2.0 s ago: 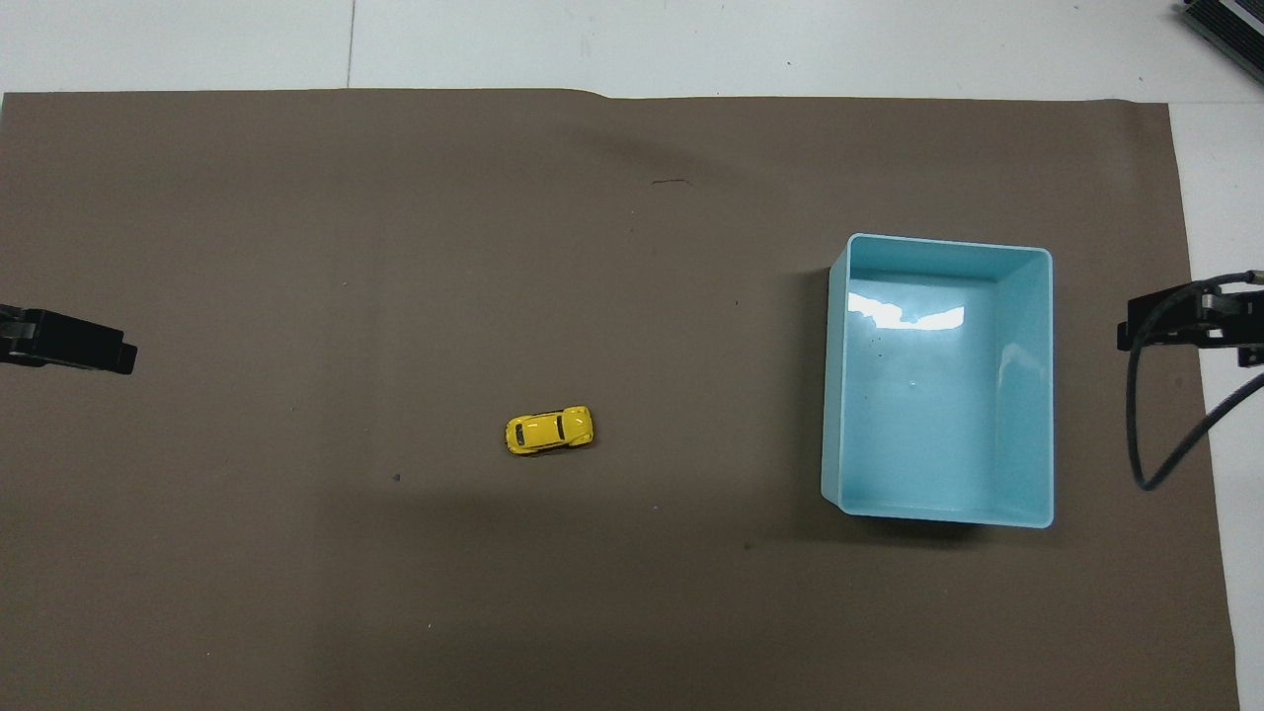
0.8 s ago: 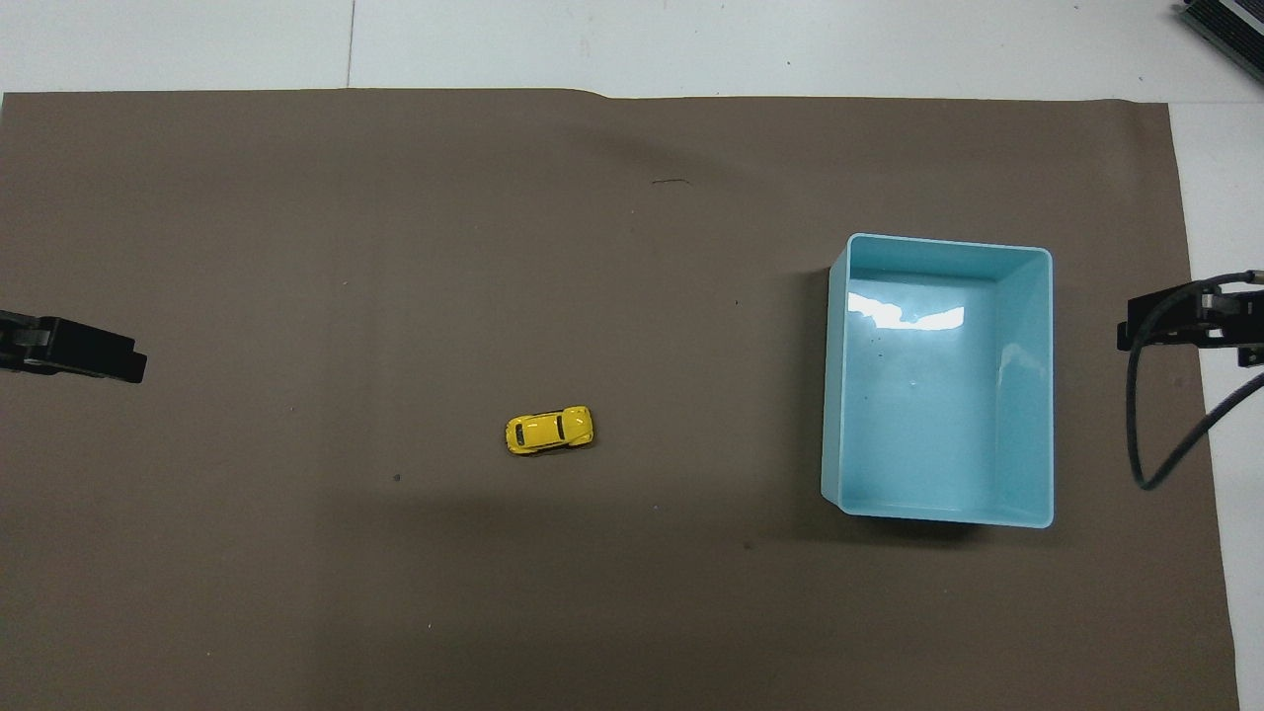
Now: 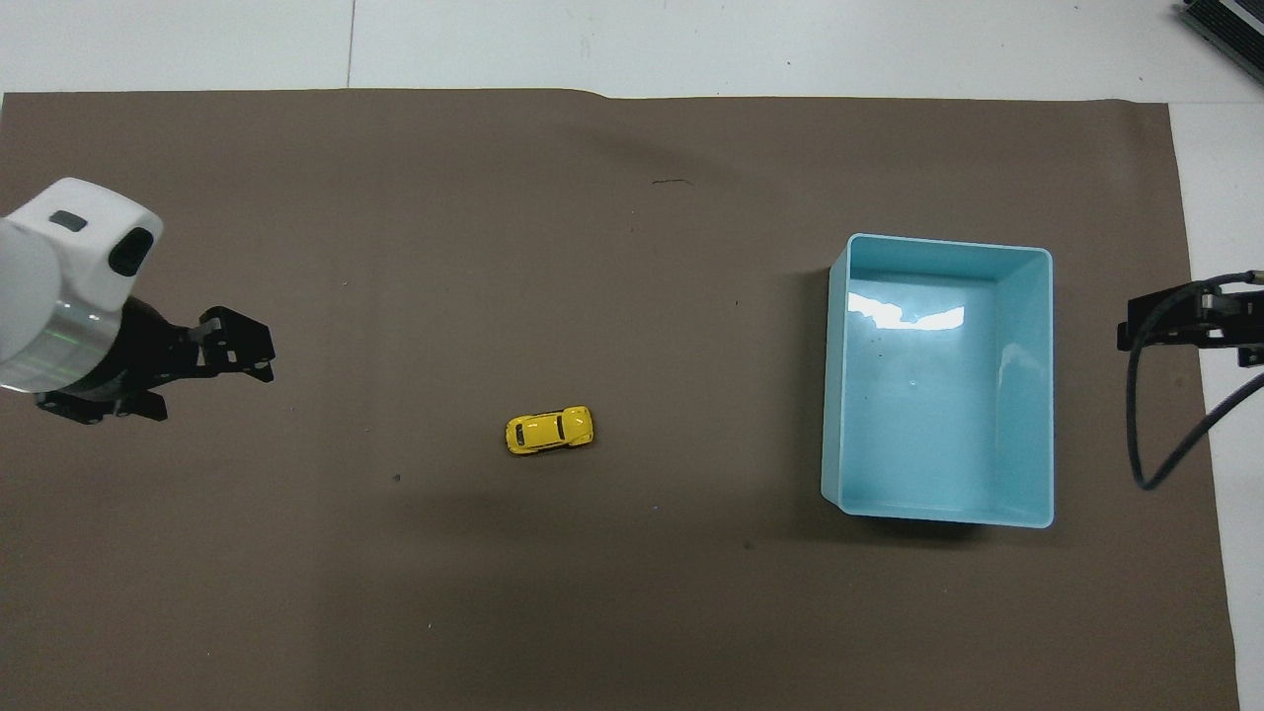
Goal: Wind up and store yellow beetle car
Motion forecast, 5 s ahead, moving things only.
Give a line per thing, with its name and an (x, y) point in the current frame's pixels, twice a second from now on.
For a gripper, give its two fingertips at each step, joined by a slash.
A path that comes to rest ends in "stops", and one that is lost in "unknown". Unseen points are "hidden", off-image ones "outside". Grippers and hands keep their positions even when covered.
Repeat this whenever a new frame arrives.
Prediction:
yellow beetle toy car: (549, 431) (549, 431) (549, 431) (549, 431) (549, 431) (548, 430) (520, 426) (444, 413) (422, 408) (497, 399) (750, 357)
robot's left gripper: (261, 370)/(162, 406) (364, 343)/(313, 420) (471, 359)/(477, 437) (532, 399)/(541, 470) (532, 395)/(543, 464) (547, 413)/(551, 446) (517, 410)/(522, 442) (435, 394)/(439, 426) (406, 386)/(412, 425) (382, 335)/(389, 410) (349, 292)/(358, 372)

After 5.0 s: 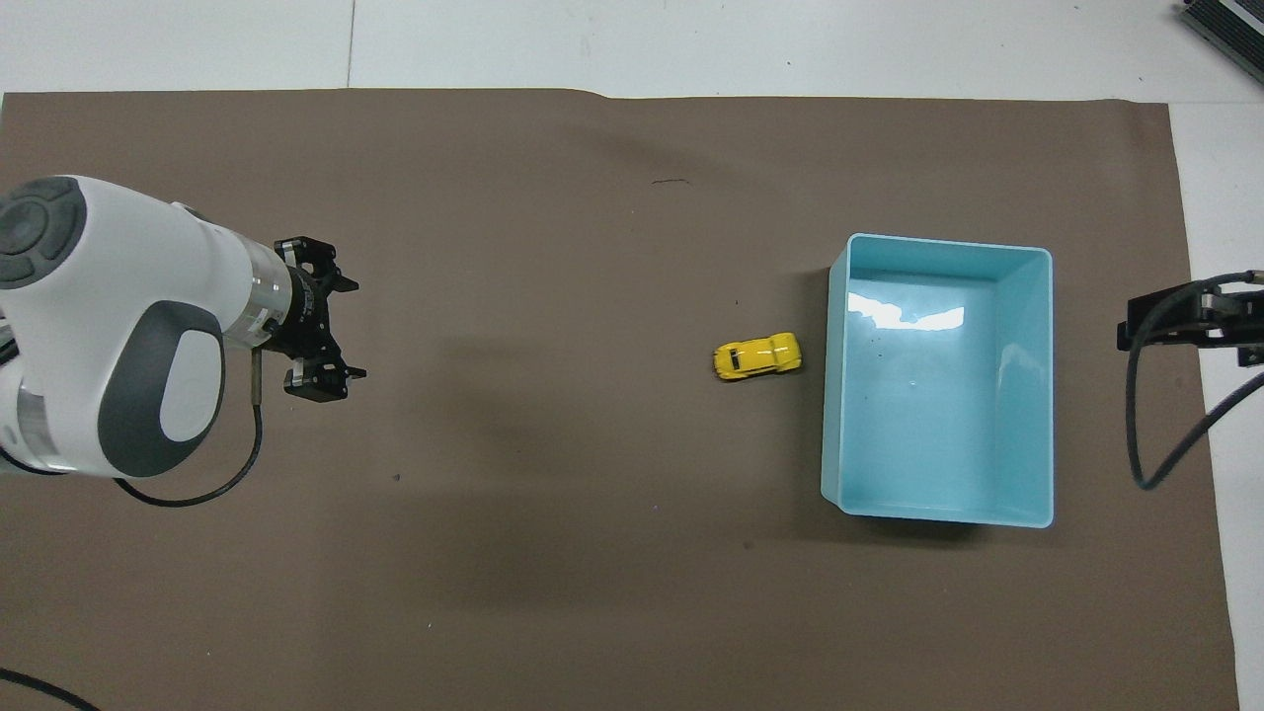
yellow beetle toy car: (758, 355) (784, 348) (784, 348) (784, 348) (784, 348) (784, 348) (784, 348) (784, 348) (784, 348) (784, 348) hidden
robot's left gripper: (347, 289)/(356, 369) (270, 262)/(273, 347) (211, 261)/(177, 344) (158, 282)/(70, 320) (140, 321)/(30, 322) (127, 336)/(9, 329) (124, 340)/(6, 334) (110, 339)/outside stops
robot's right gripper: (1241, 353)/(1127, 338) (1241, 353)/(1127, 338) (1231, 352)/(1118, 339) (1142, 330)/(1041, 326) (979, 314)/(893, 307) (879, 322)/(804, 295) (845, 348)/(792, 290) (806, 353)/(794, 281) (781, 361)/(784, 296) (783, 360)/(782, 326) (747, 377)/(742, 342)

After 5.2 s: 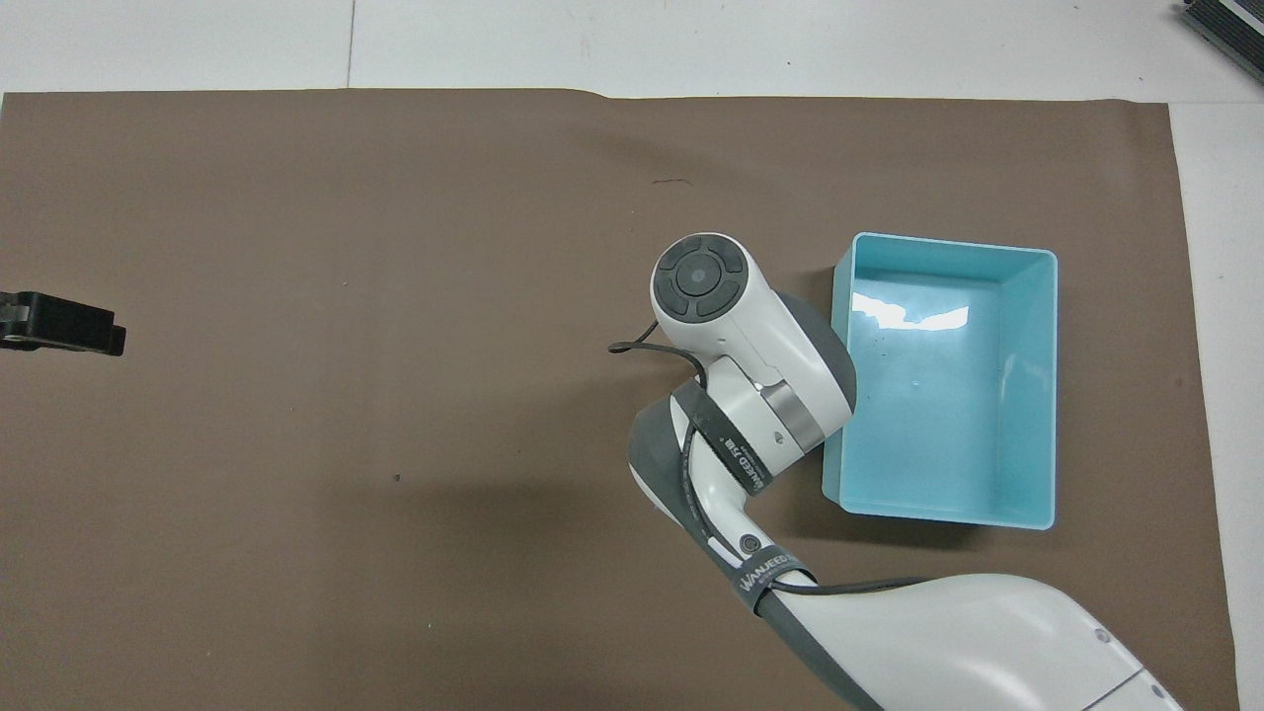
yellow beetle toy car: hidden hidden (827, 355) (867, 365) (922, 380) (930, 402) (922, 418) stops
robot's right gripper: (749, 383)/(742, 348) (800, 378)/(788, 340) (850, 367)/(817, 336) (878, 371)/(834, 359) (939, 387)/(897, 384) (963, 411)/(923, 410) (942, 423)/(905, 423) (970, 413)/(898, 413) (1038, 380)/(951, 377) (1159, 351)/(1060, 347) (1238, 347)/(1130, 339)

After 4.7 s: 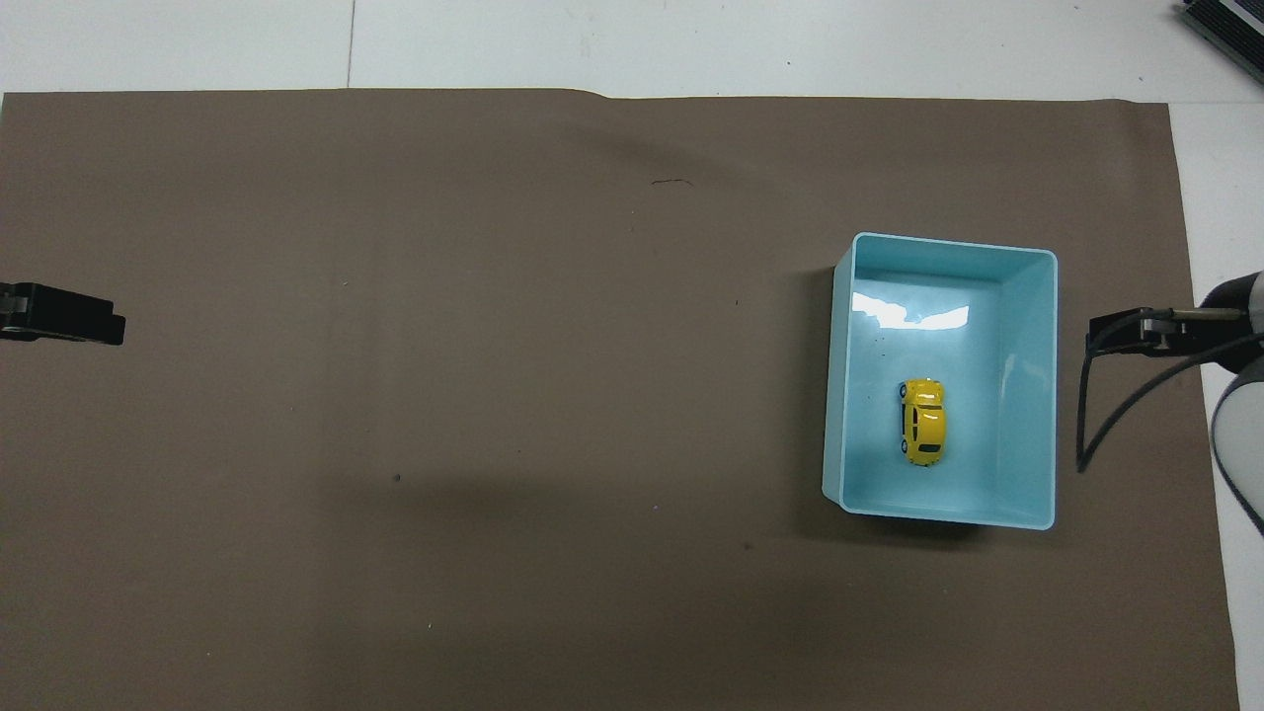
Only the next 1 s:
robot's right gripper: (1194, 353)/(1096, 346) outside/(1169, 344) outside/(1178, 341)

